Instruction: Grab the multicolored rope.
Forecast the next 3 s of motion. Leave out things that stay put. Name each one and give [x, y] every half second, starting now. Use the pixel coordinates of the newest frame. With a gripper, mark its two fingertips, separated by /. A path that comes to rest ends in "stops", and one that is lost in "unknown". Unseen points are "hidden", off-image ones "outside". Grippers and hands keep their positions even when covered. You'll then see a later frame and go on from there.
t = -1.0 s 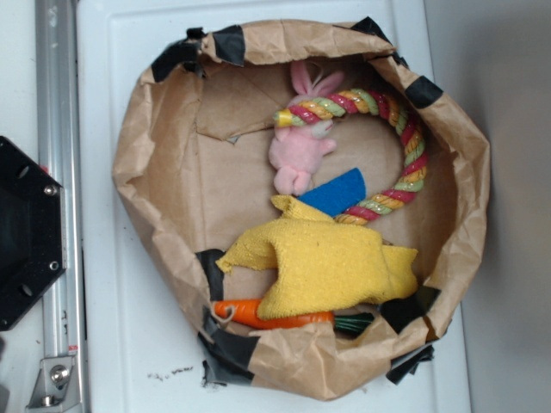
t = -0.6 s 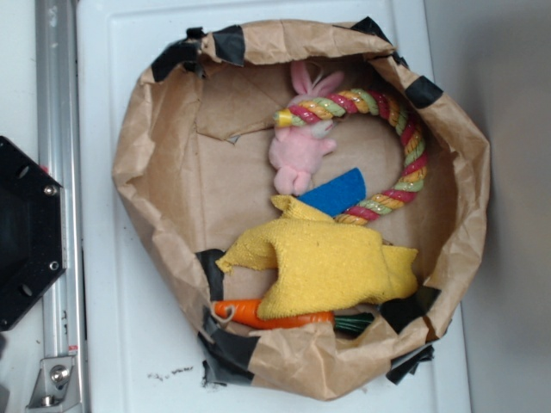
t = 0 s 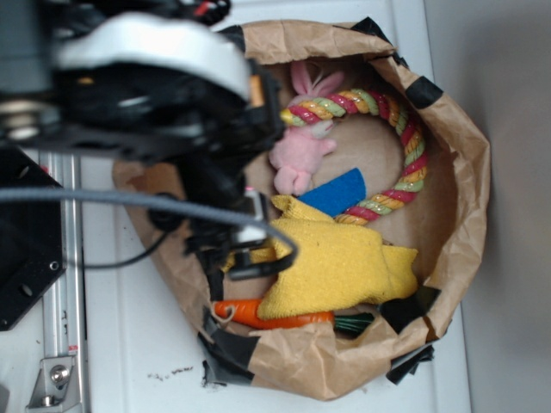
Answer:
multicolored rope: [372, 157] [373, 158] [378, 165] [382, 172] [372, 174] [356, 172] [346, 96]
yellow cloth: [320, 262] [320, 262] [320, 262] [320, 262] [301, 280] [278, 255] [222, 145]
orange toy carrot: [291, 315] [291, 315] [291, 315] [291, 315] [291, 330] [289, 316] [290, 290]
black robot gripper: [241, 228]/[241, 146] [332, 218]/[324, 145] [363, 232]/[359, 161] [394, 247]/[393, 177] [379, 301]/[392, 254] [347, 283]/[356, 236] [310, 146]/[314, 99]

